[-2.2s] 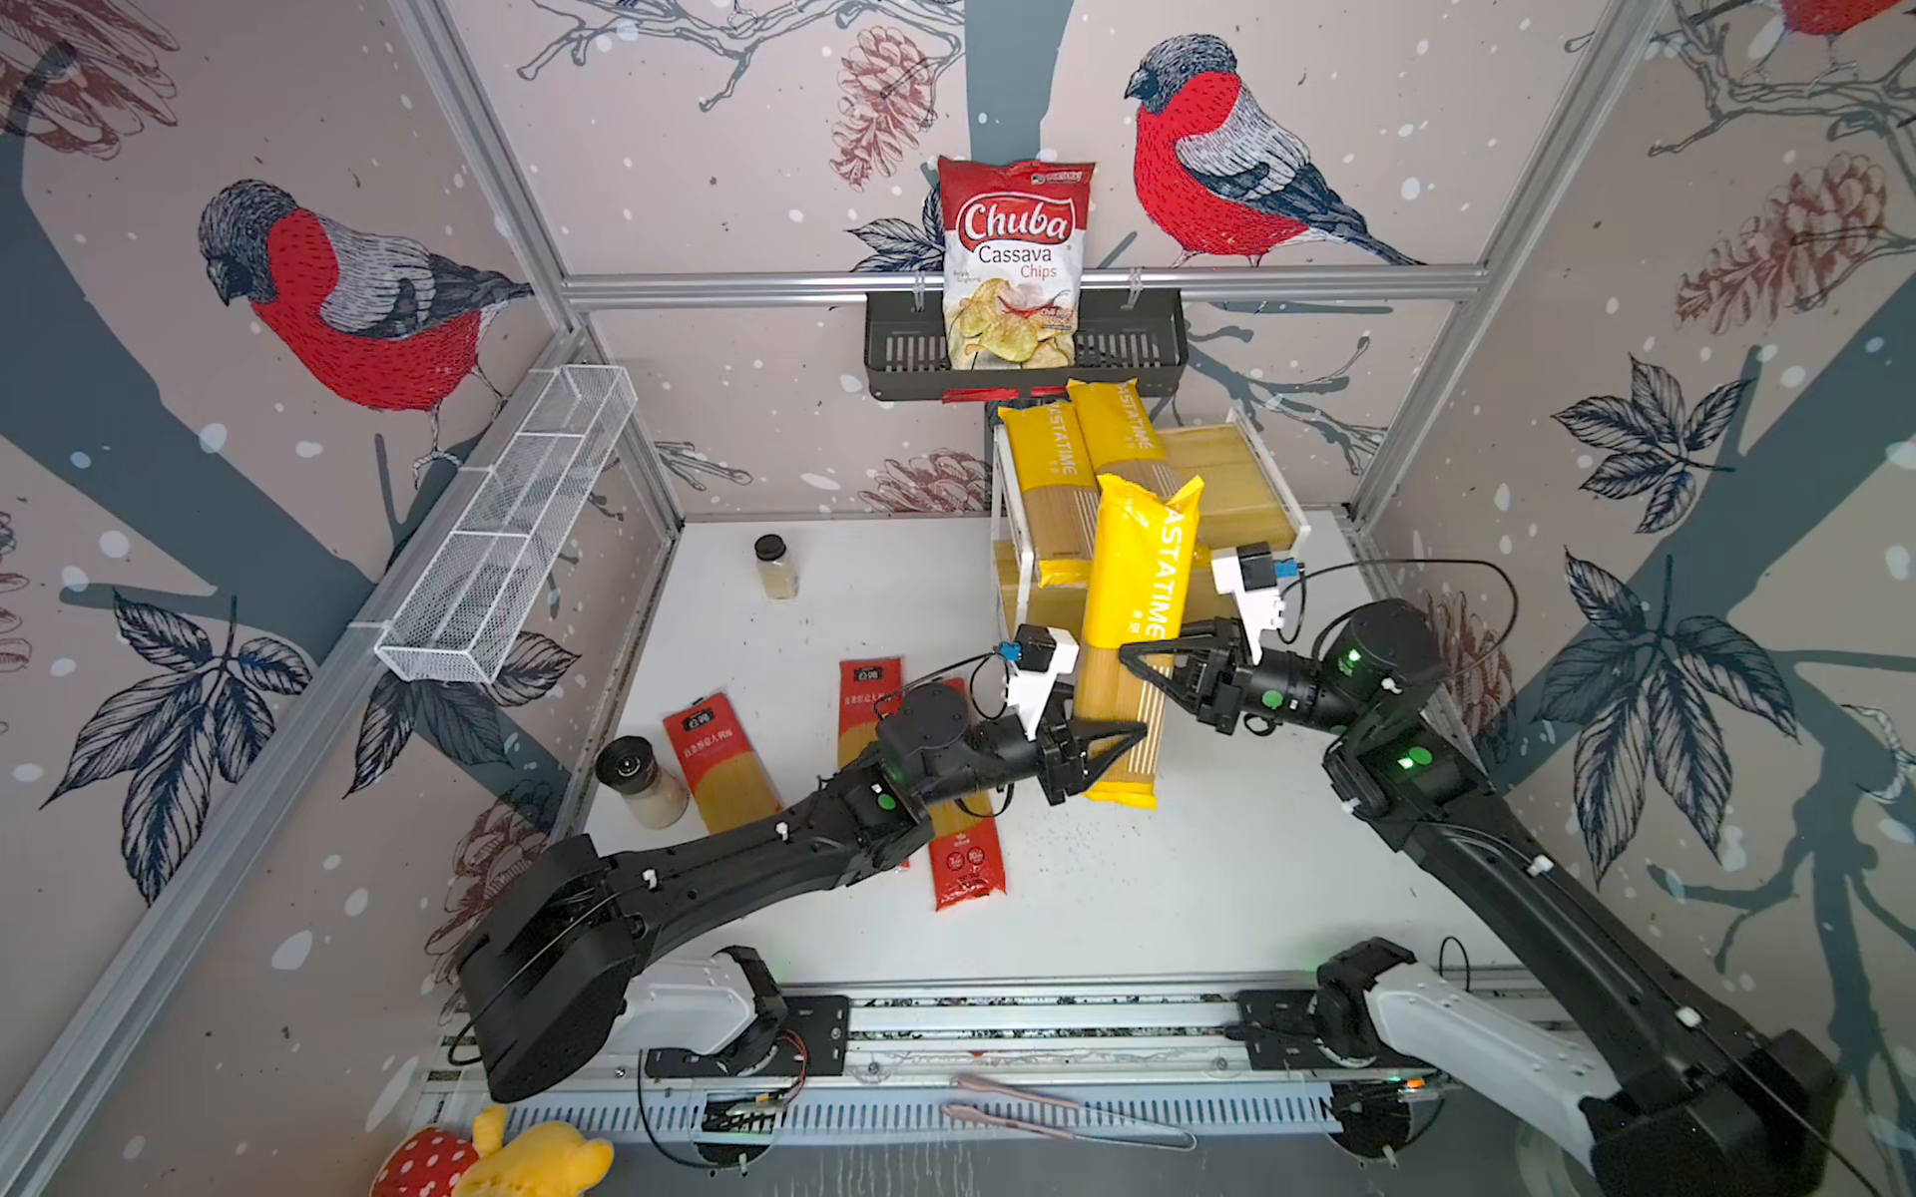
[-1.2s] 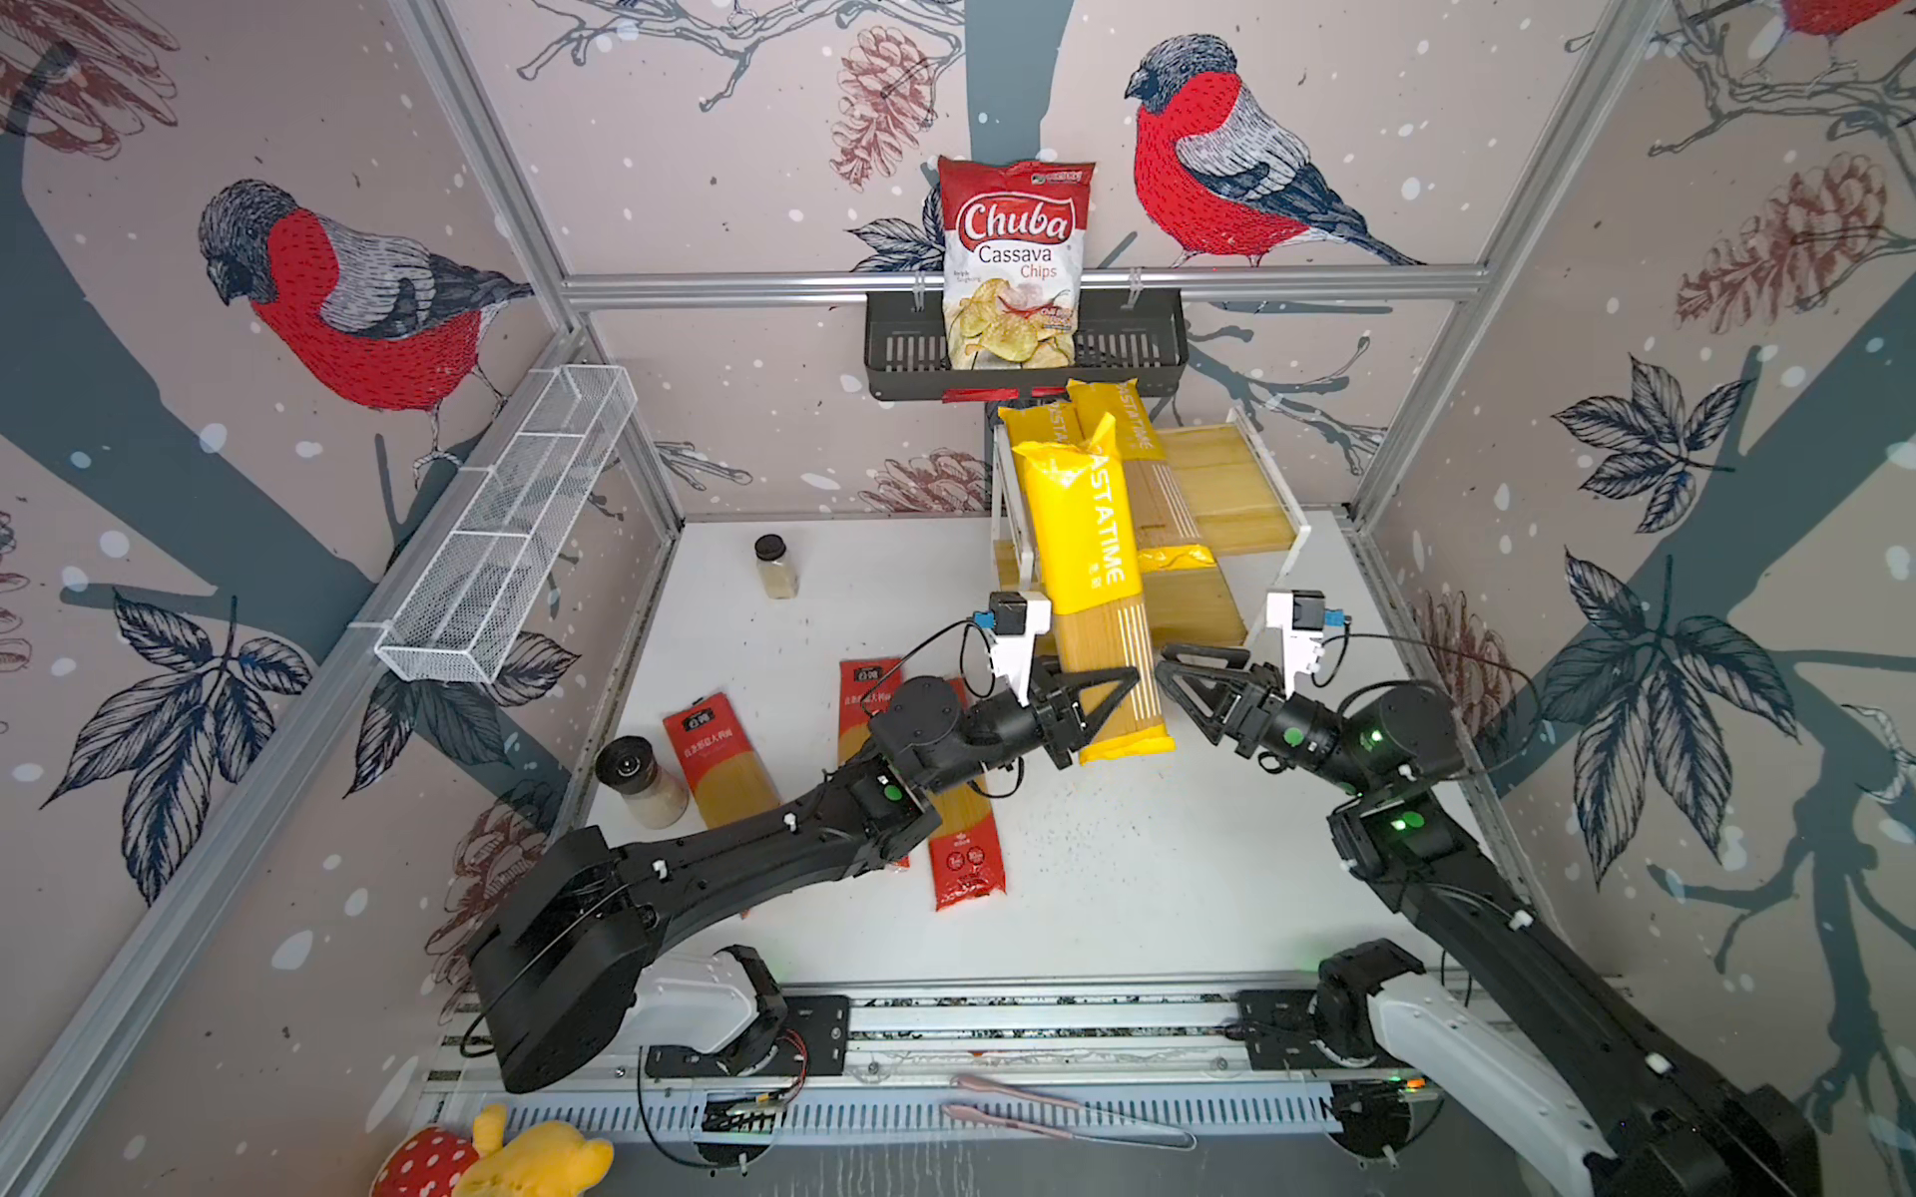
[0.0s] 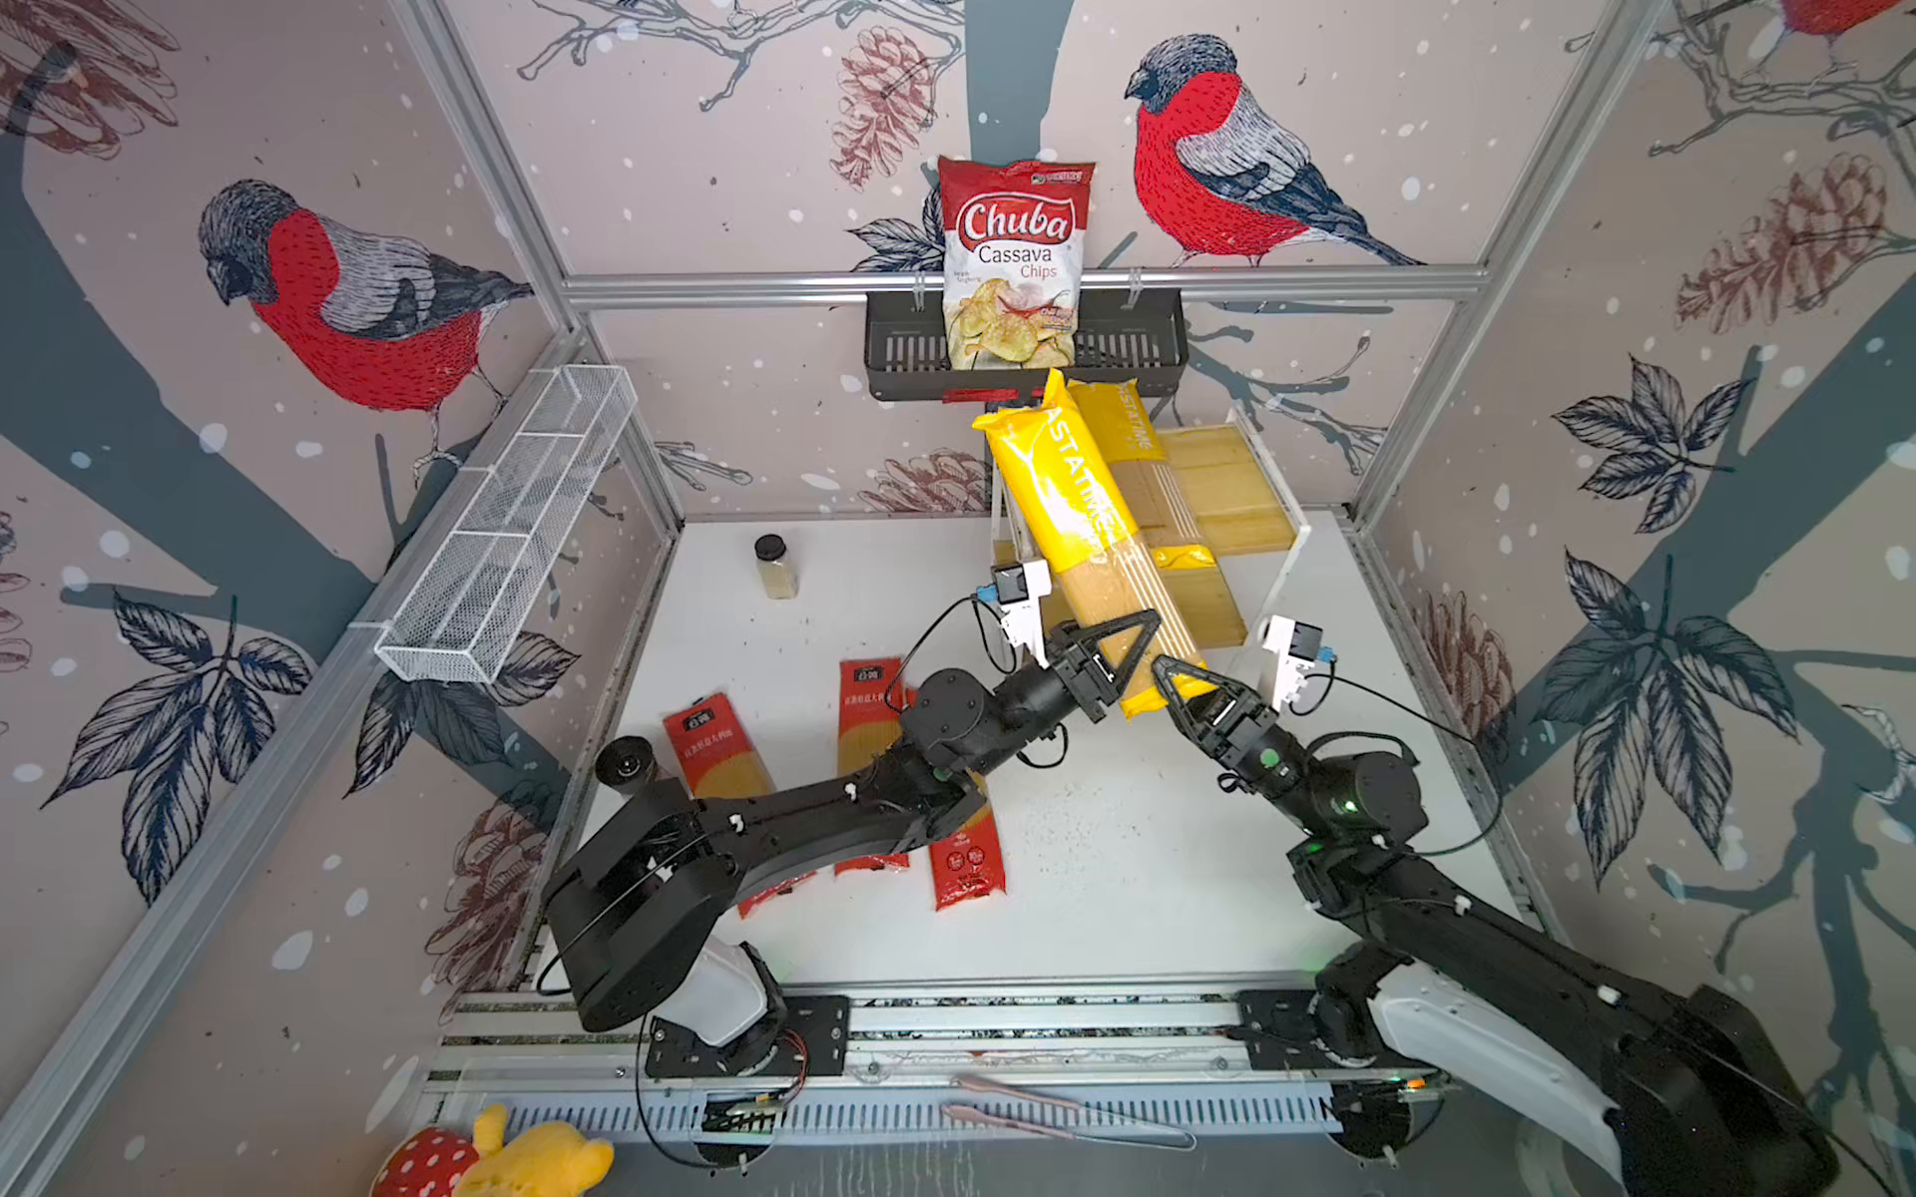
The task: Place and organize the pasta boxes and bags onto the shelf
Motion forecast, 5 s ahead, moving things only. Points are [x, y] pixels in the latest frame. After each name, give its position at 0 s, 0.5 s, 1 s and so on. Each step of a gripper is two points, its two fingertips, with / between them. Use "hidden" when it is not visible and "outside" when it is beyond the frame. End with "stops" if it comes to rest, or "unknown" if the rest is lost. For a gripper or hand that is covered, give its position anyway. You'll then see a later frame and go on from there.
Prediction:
yellow spaghetti bag: [1090, 548] [1103, 556] [1123, 546] [1179, 520] [1234, 493] [1222, 488] [1227, 488] [1223, 484] stops
robot's left gripper: [1149, 611]/[1157, 616] [1160, 620]/[1170, 625] [1137, 605]/[1159, 624] [1074, 619]/[1102, 642] [1057, 648]/[1086, 668] [1057, 653]/[1086, 672] [1052, 669]/[1082, 686] [1051, 698]/[1083, 715] [1042, 706]/[1074, 722] [1031, 699]/[1066, 713] [973, 703]/[1015, 712]
robot's right gripper: [1156, 660]/[1148, 656] [1161, 654]/[1157, 652] [1178, 645]/[1174, 643] [1290, 547]/[1289, 555] [1269, 541]/[1266, 551] [1255, 522]/[1245, 551] [1294, 565]/[1286, 594] [1264, 548]/[1260, 561] [1255, 531]/[1252, 540] [1274, 525]/[1265, 554] [1274, 584]/[1276, 610]

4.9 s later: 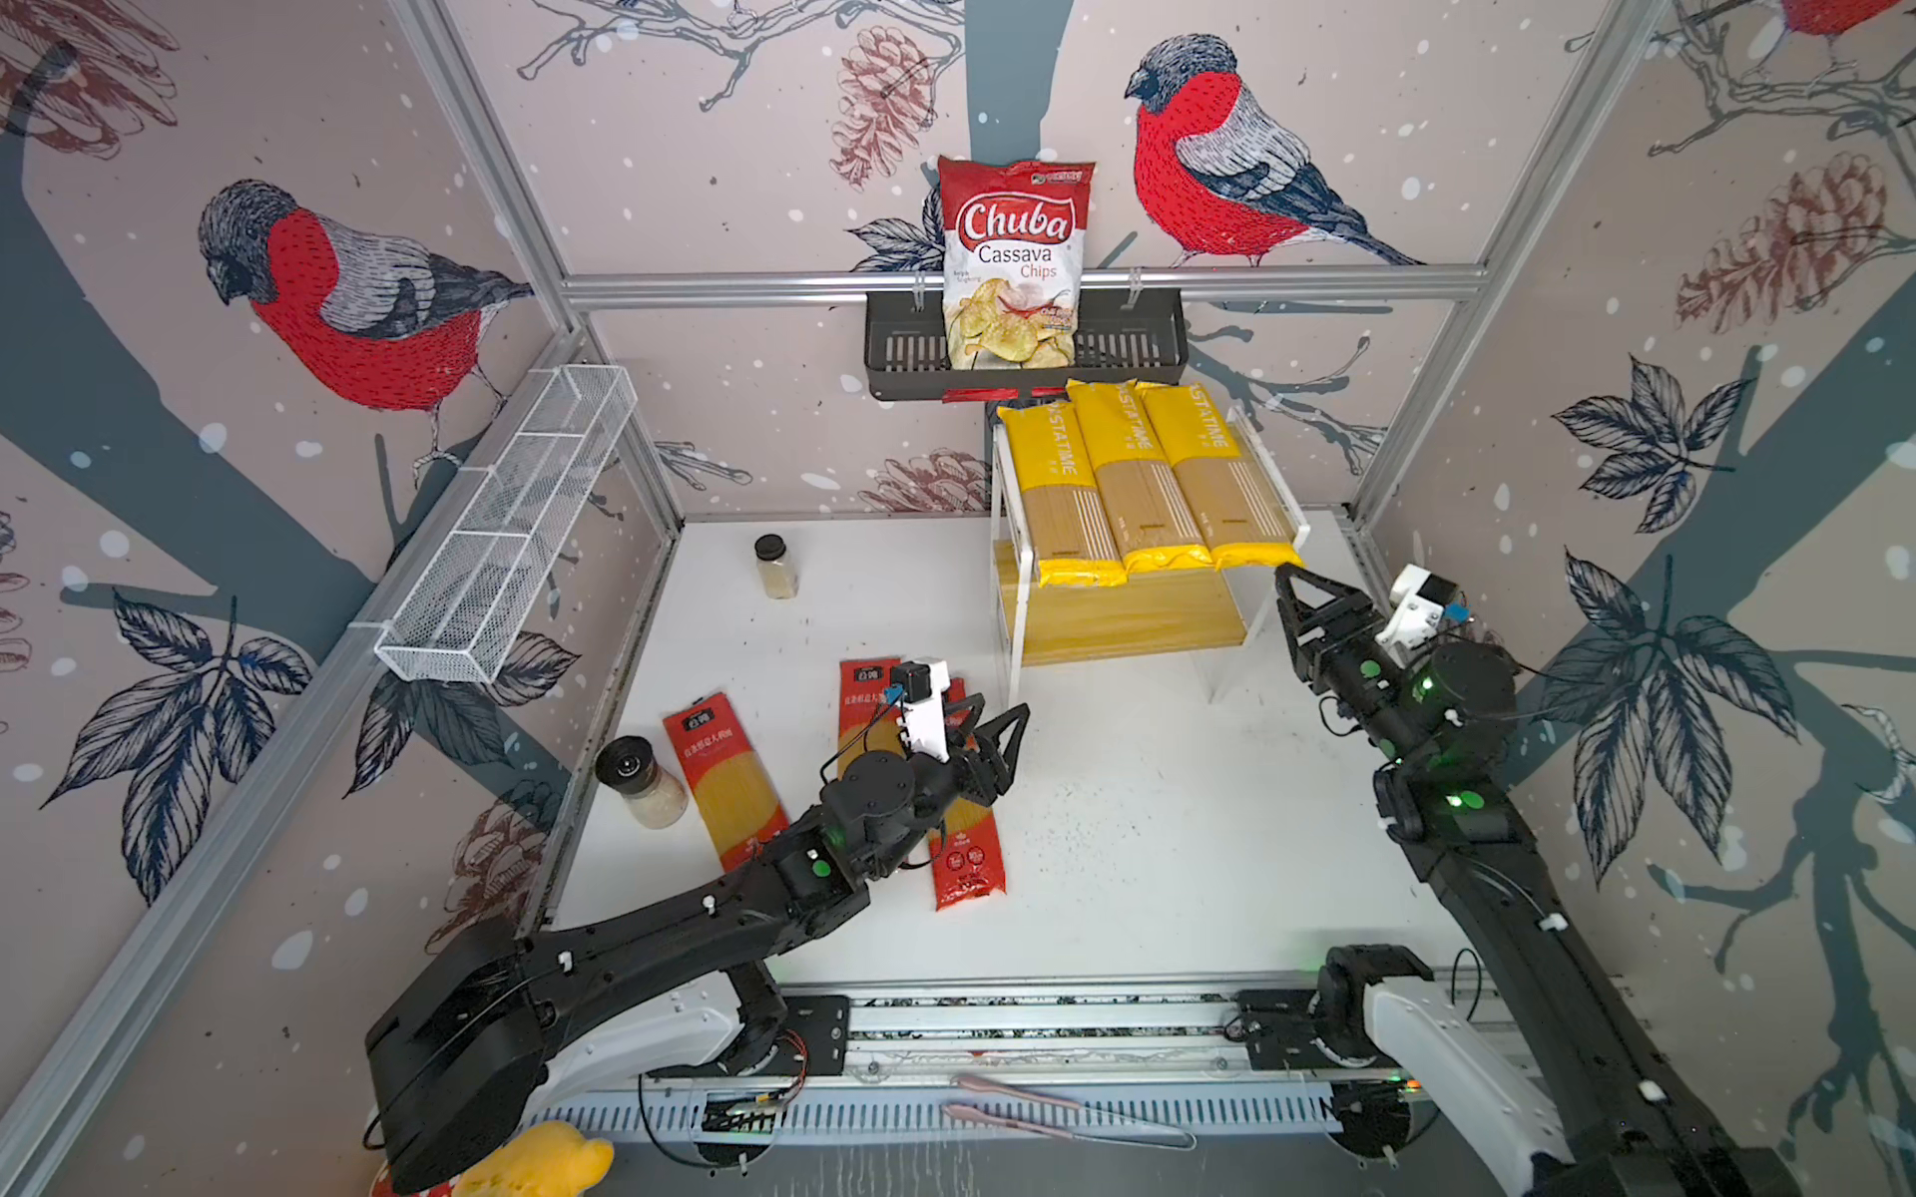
robot's left gripper: [984, 698]/[1025, 708] [944, 723]/[989, 729] [909, 761]/[950, 757] [906, 799]/[943, 791] [900, 799]/[937, 790] [899, 797]/[935, 788] [903, 799]/[940, 790] [913, 806]/[949, 798] [921, 815]/[946, 810] [935, 817]/[948, 814] [922, 770]/[941, 766]
robot's right gripper: [1282, 568]/[1282, 596] [1177, 678]/[1191, 694] [1082, 759]/[1102, 771] [1014, 806]/[1033, 811] [987, 827]/[1003, 830] [979, 836]/[984, 837] [1000, 834]/[1000, 834] [1026, 853]/[1028, 853] [989, 825]/[1010, 831] [978, 822]/[985, 824] [982, 831]/[985, 831]

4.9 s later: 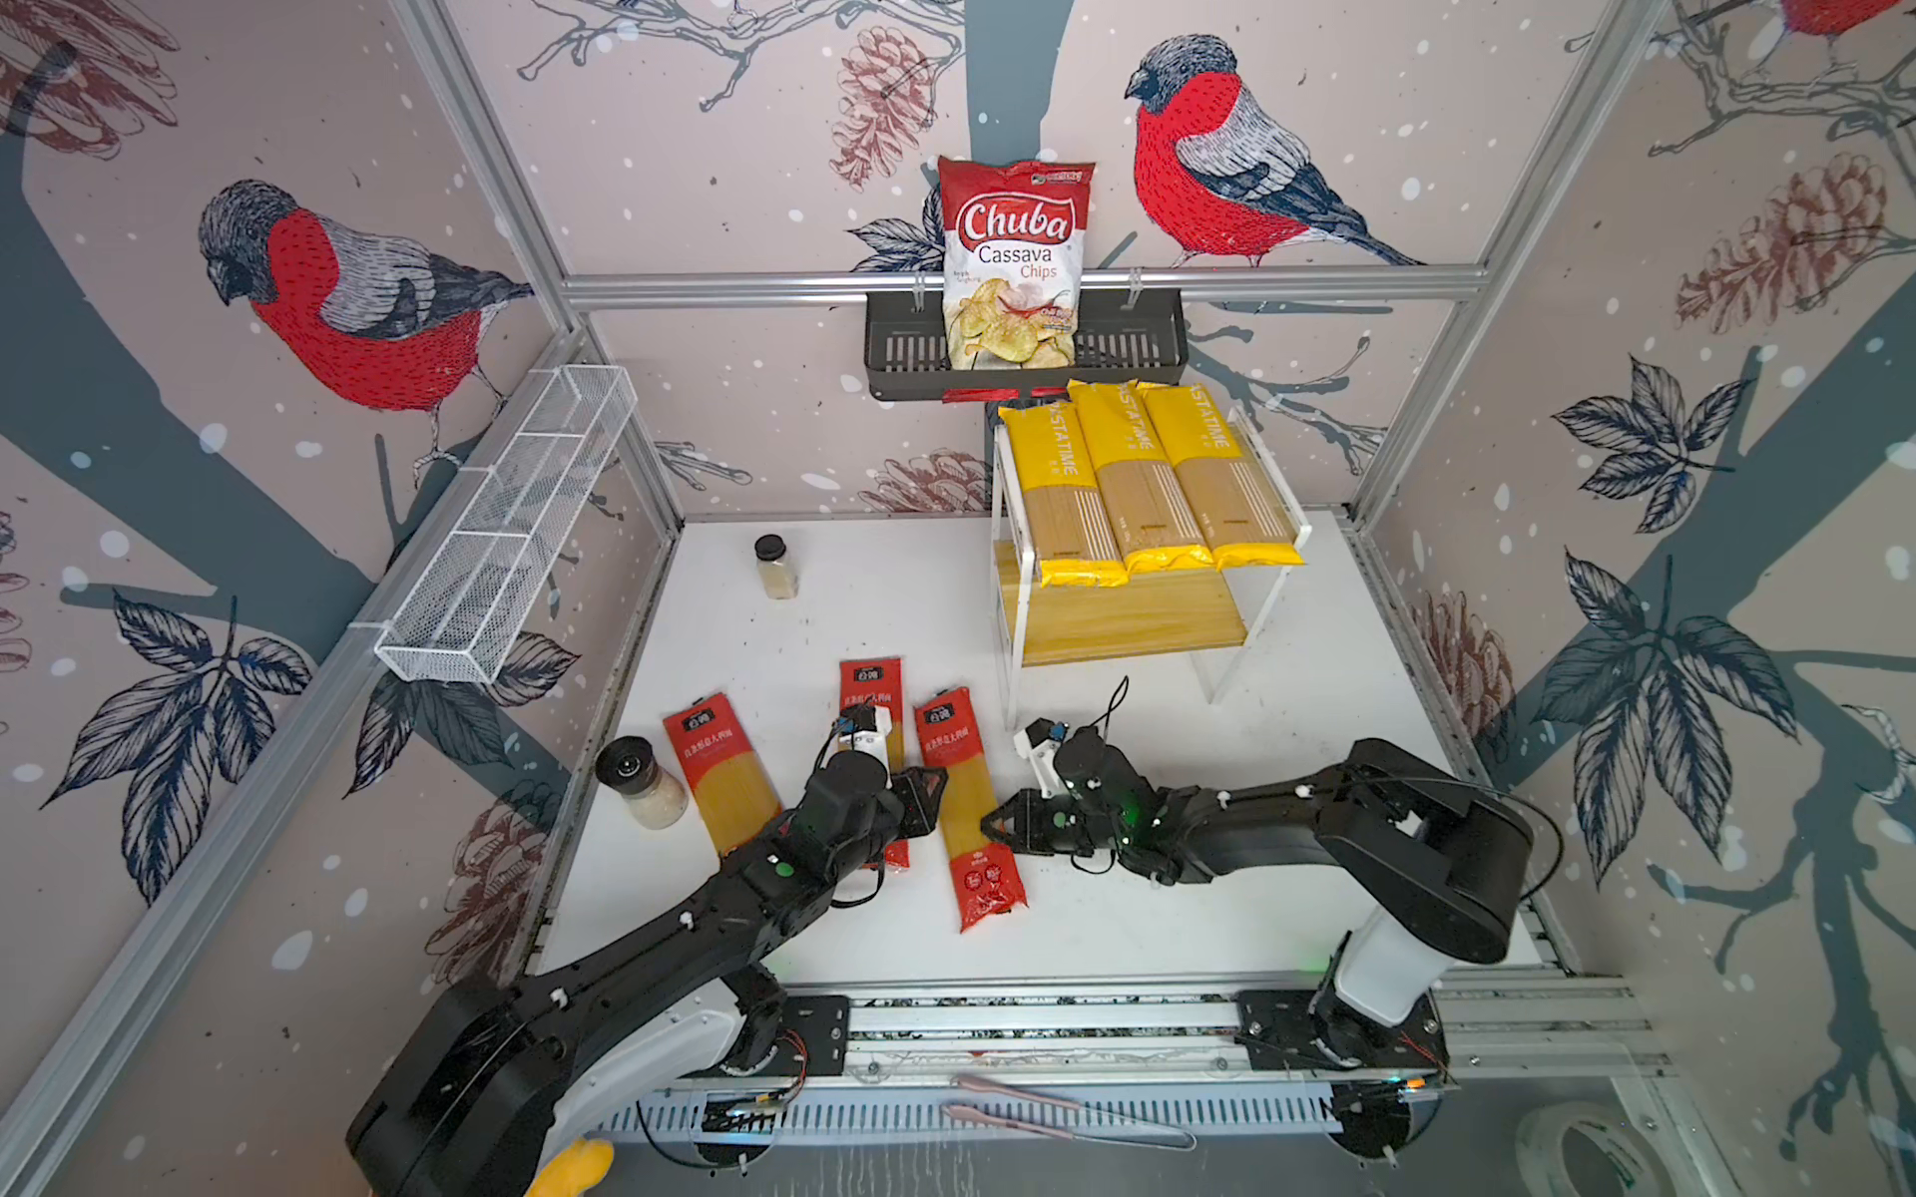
red spaghetti bag: [970, 808] [970, 805] [991, 736] [987, 729] [984, 741] [996, 734] [1006, 723] [1034, 707] [1055, 716] [1073, 738] [1103, 722]
robot's left gripper: [927, 777]/[945, 773] [883, 728]/[917, 721] [916, 725]/[949, 728] [954, 714]/[972, 729] [974, 702]/[980, 714] [990, 702]/[994, 710] [1003, 688]/[1006, 695] [1033, 670]/[1037, 676] [1046, 687]/[1050, 692] [1026, 715]/[1038, 730] [1026, 713]/[1039, 729]
robot's right gripper: [982, 828]/[985, 828] [987, 831]/[989, 830] [1009, 780]/[1011, 778] [1009, 779]/[1011, 776] [1009, 790]/[1010, 788] [1017, 788]/[1019, 783] [1030, 809]/[1037, 785] [1053, 813]/[1059, 790] [1077, 814]/[1077, 807] [1102, 824]/[1103, 818] [1123, 801]/[1125, 798]

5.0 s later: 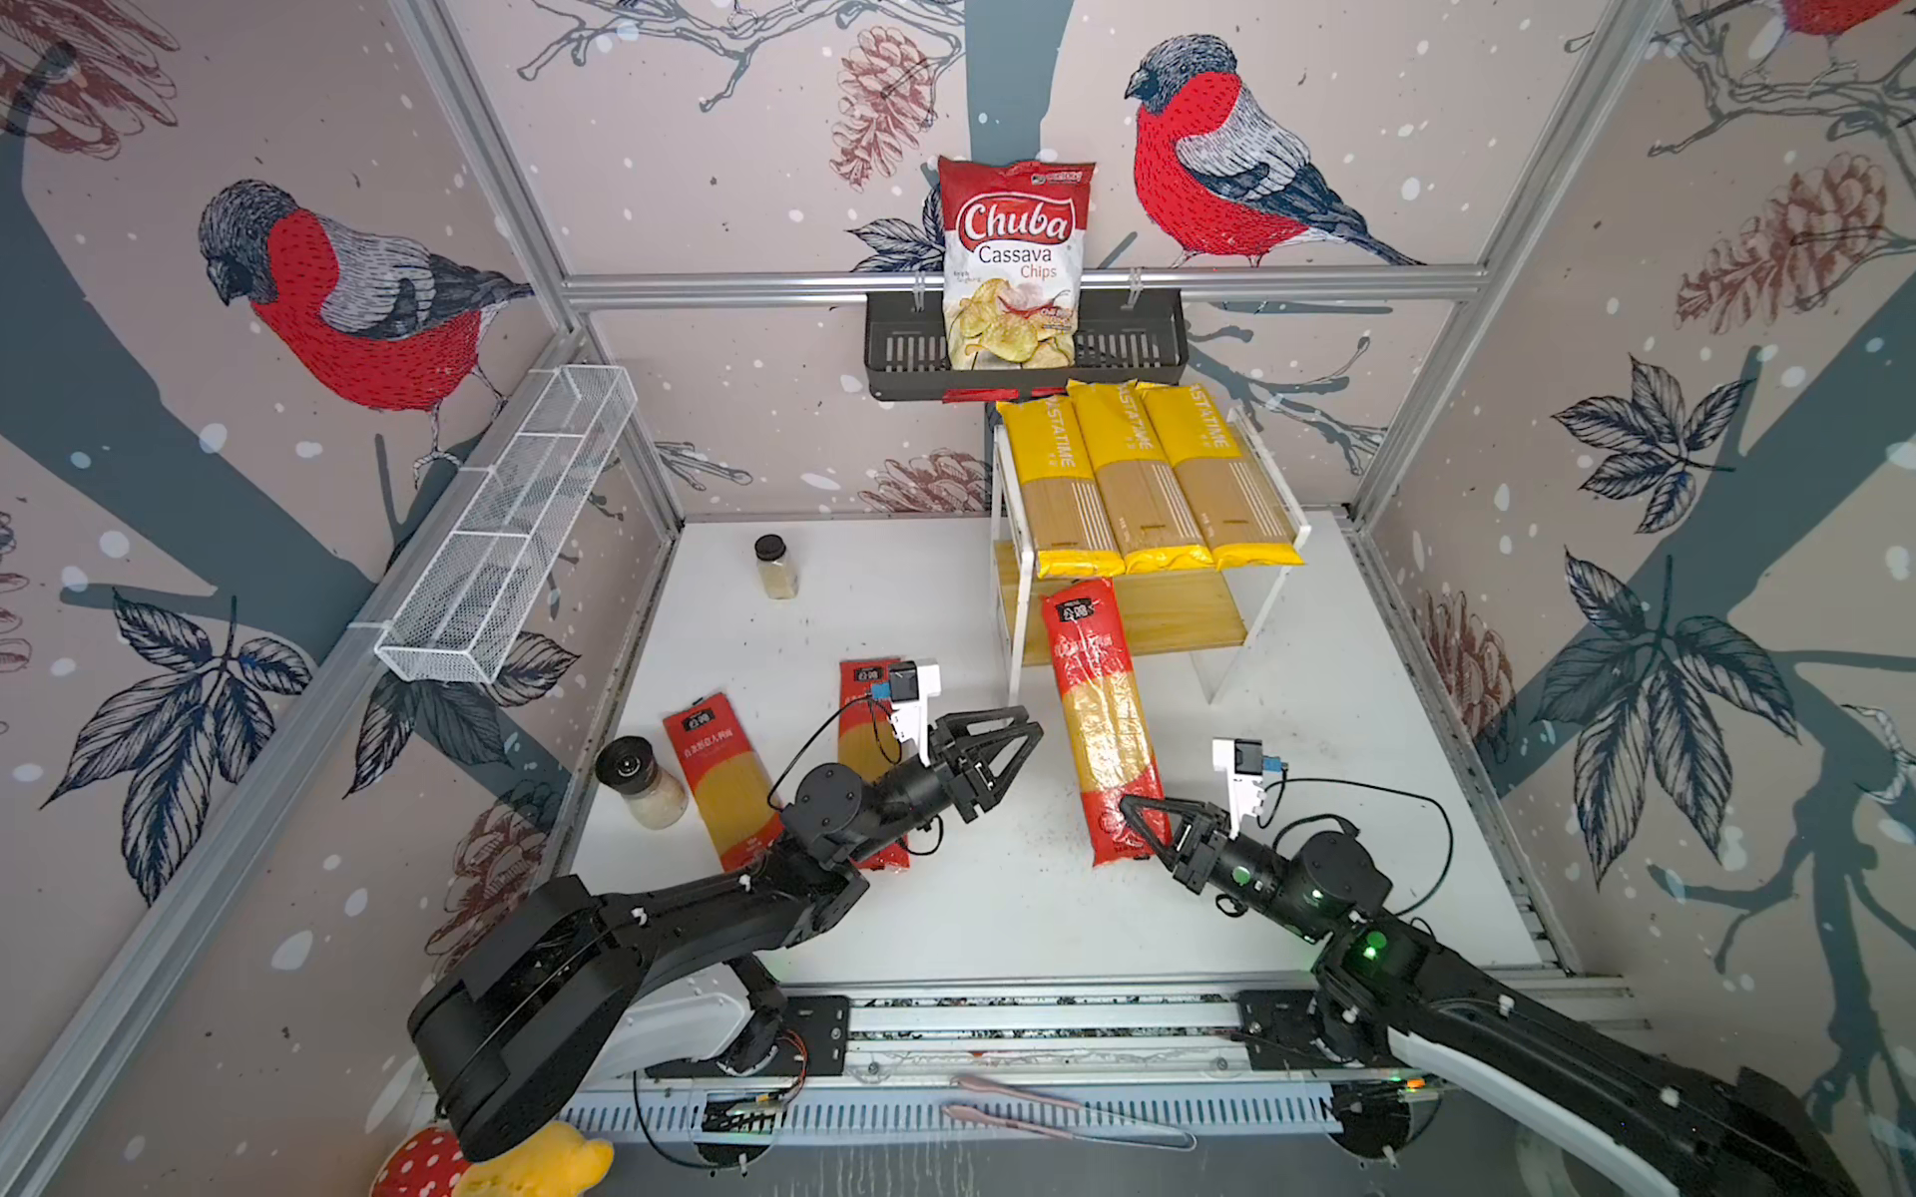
red spaghetti bag: [1105, 721] [1111, 697] [1069, 622] [1057, 598] [1057, 598] [1052, 590] stops
robot's left gripper: [1026, 713]/[1039, 729] [1006, 706]/[1021, 722] [978, 712]/[998, 726] [976, 719]/[997, 730] [986, 728]/[1007, 739] [984, 725]/[1005, 737] [986, 726]/[1008, 738] [987, 724]/[1009, 737] [985, 726]/[1008, 738] [980, 726]/[1004, 739] [910, 702]/[953, 701]
robot's right gripper: [1124, 799]/[1126, 797] [1123, 772]/[1127, 773] [1076, 692]/[1080, 696] [1063, 671]/[1074, 687] [1057, 709]/[1067, 729] [1062, 676]/[1066, 682] [1051, 671]/[1055, 676] [1051, 673]/[1054, 679] [1050, 674]/[1053, 680] [1049, 670]/[1056, 684] [1082, 715]/[1093, 734]

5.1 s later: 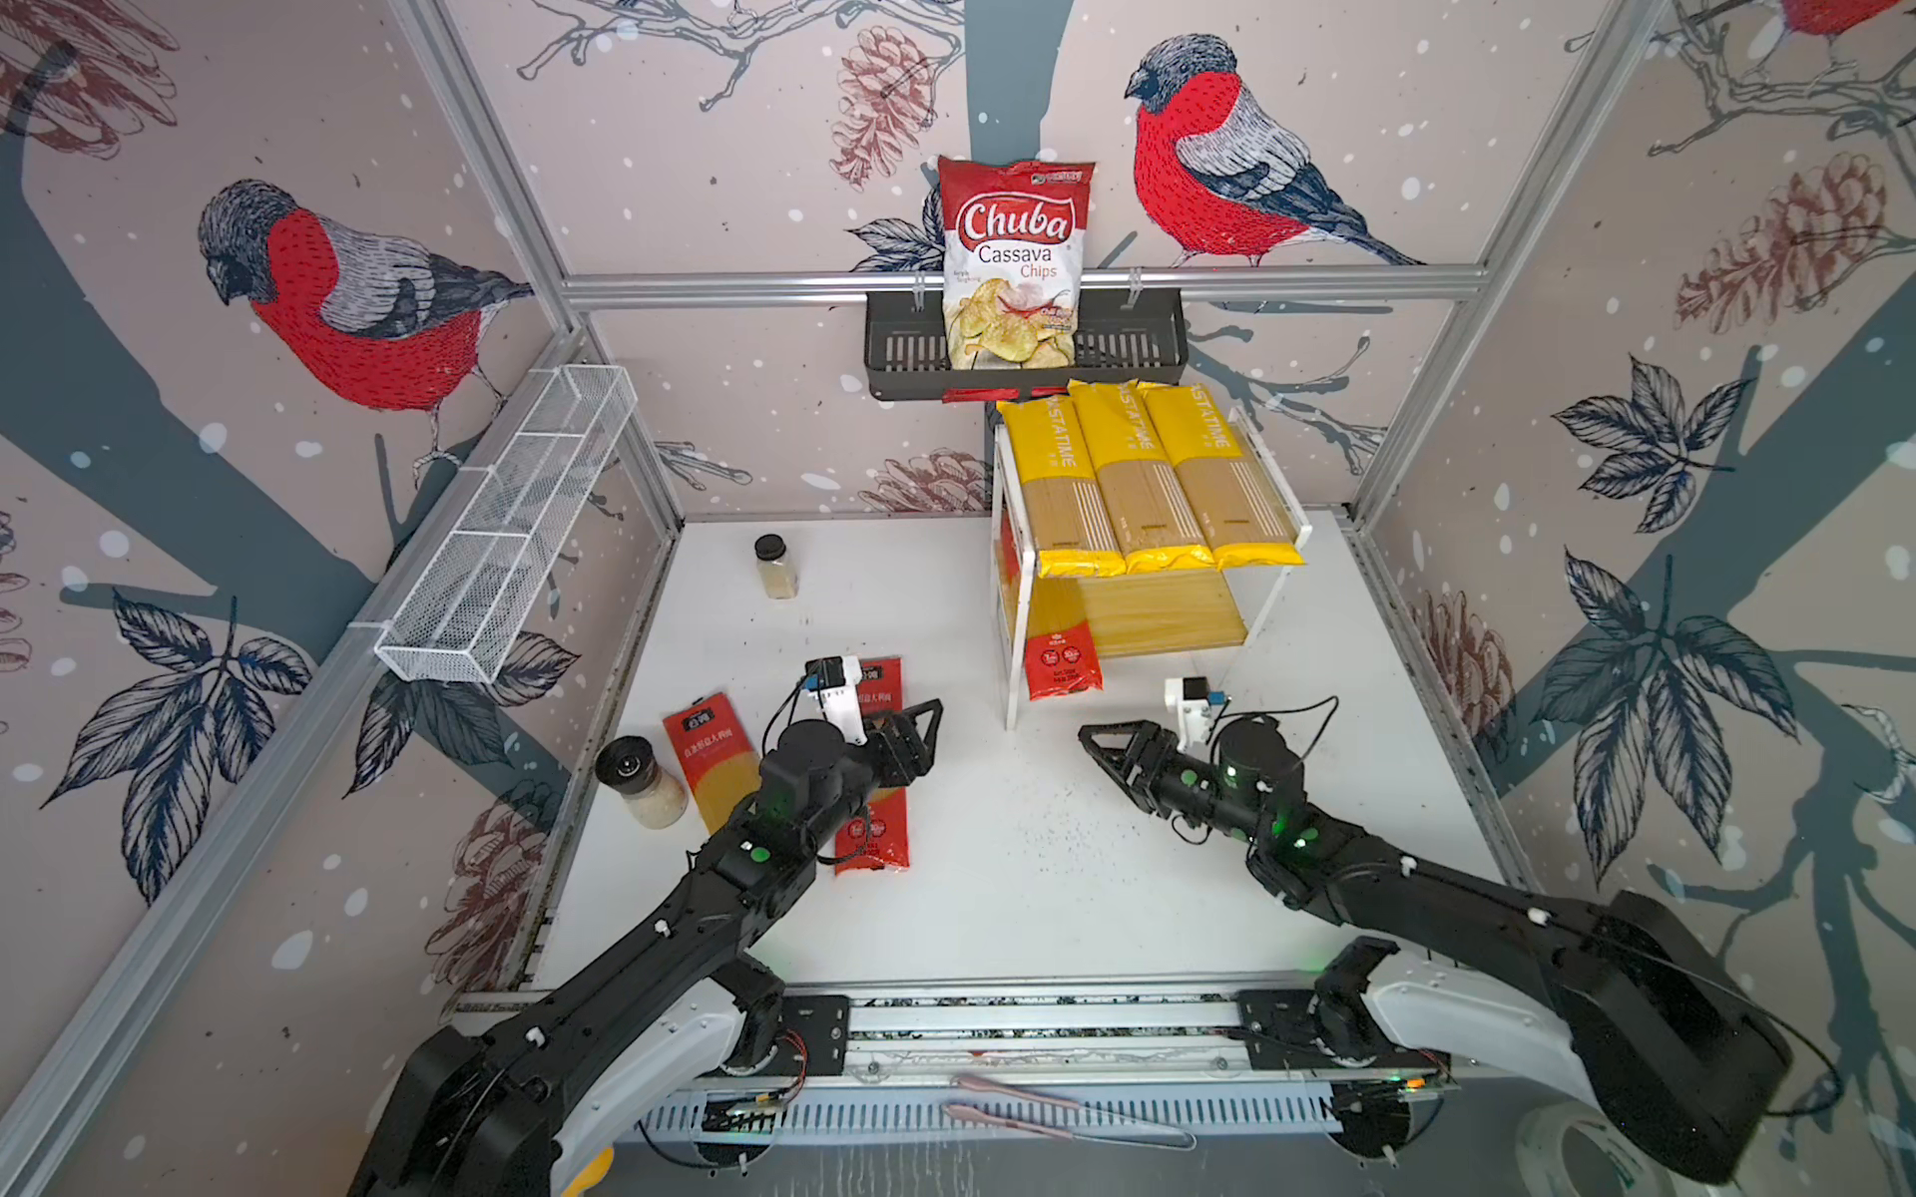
red spaghetti bag: [871, 763] [871, 763] [919, 757] [958, 781] [958, 781] [951, 785] [951, 786] [965, 790] [988, 805] stops
robot's left gripper: [894, 711]/[938, 705] [844, 759]/[893, 740] [903, 763]/[943, 751] [931, 811]/[969, 800] [900, 805]/[939, 788] [904, 806]/[938, 791] [909, 810]/[943, 796] [952, 825]/[980, 817] stops
robot's right gripper: [1082, 733]/[1094, 752] [1051, 777]/[1072, 791] [1052, 773]/[1074, 787] [1050, 799]/[1075, 810] [1023, 830]/[1039, 834] [1010, 856]/[1012, 857] [1007, 843]/[1020, 846] [1011, 856]/[1014, 857] [1035, 837]/[1053, 842] [997, 824]/[1010, 827] [995, 825]/[999, 826]

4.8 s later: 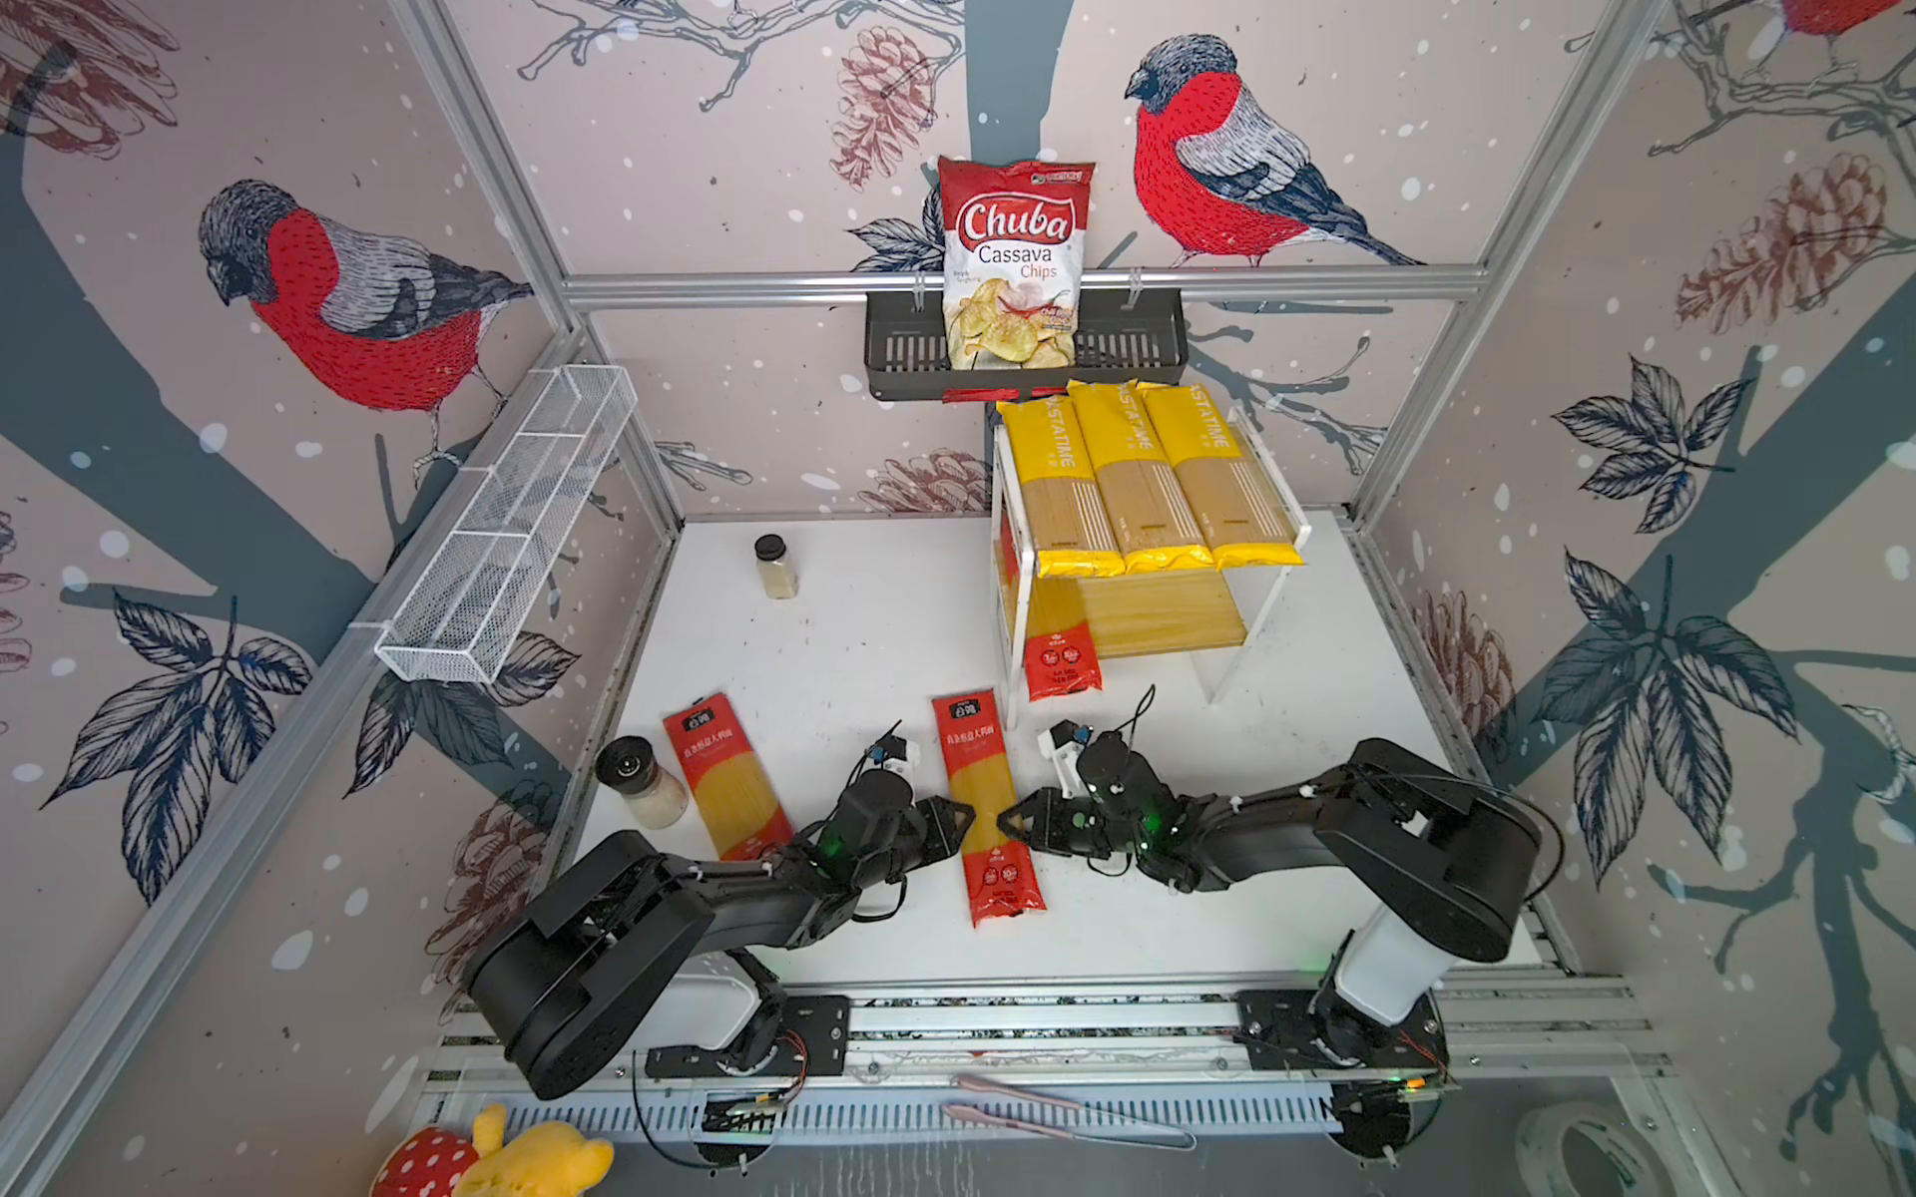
red spaghetti bag: [985, 805] [985, 801] [1002, 775] [1009, 742] [1016, 751] [1030, 740] [1039, 727] [1024, 655] [1045, 661] stops
robot's left gripper: [963, 820]/[974, 816] [932, 787]/[953, 780] [915, 751]/[948, 748] [949, 729]/[979, 747] [990, 705]/[1008, 730] [1019, 703]/[1024, 713] [1032, 689]/[1036, 698] [1007, 623]/[1014, 629] [1029, 627]/[1036, 631] stops
robot's right gripper: [999, 823]/[1005, 825] [993, 826]/[997, 826] [1015, 804]/[1018, 803] [1027, 779]/[1029, 775] [1038, 794]/[1040, 790] [1055, 783]/[1056, 780] [1076, 786]/[1083, 767] [1110, 790]/[1118, 770] [1105, 782]/[1111, 763] [1108, 773]/[1111, 756] [1117, 768]/[1118, 756]

